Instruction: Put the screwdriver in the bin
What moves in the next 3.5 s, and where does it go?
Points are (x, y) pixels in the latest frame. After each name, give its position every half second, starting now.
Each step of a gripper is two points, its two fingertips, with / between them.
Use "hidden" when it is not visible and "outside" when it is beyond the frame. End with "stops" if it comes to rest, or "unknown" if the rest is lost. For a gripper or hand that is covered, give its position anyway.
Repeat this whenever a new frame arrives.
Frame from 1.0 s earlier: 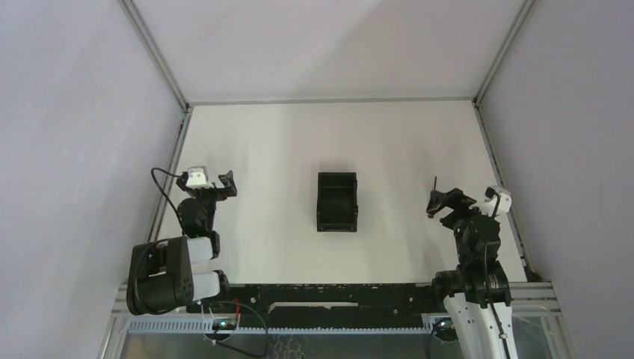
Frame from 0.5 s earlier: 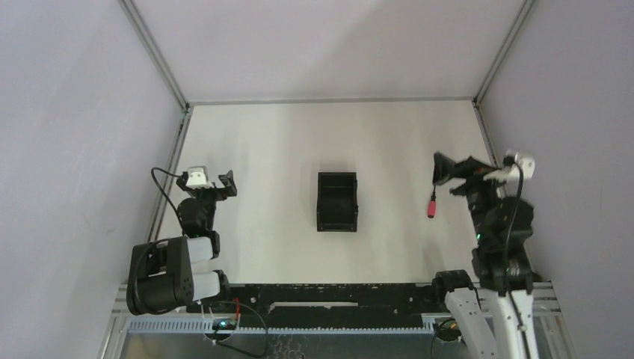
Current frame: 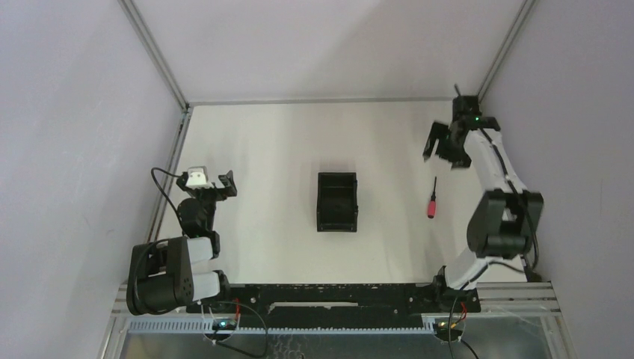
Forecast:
red-handled screwdriver: (433, 199) (431, 199) (439, 191) (418, 183) (338, 196) (334, 205) (339, 207) (339, 207)
right gripper: (425, 159)/(454, 168) (427, 193)/(437, 196) (435, 192)/(441, 193) (414, 184)/(421, 185) (335, 198)/(341, 196) (330, 203)/(337, 201) (330, 199)/(348, 193) (333, 183)/(365, 174)

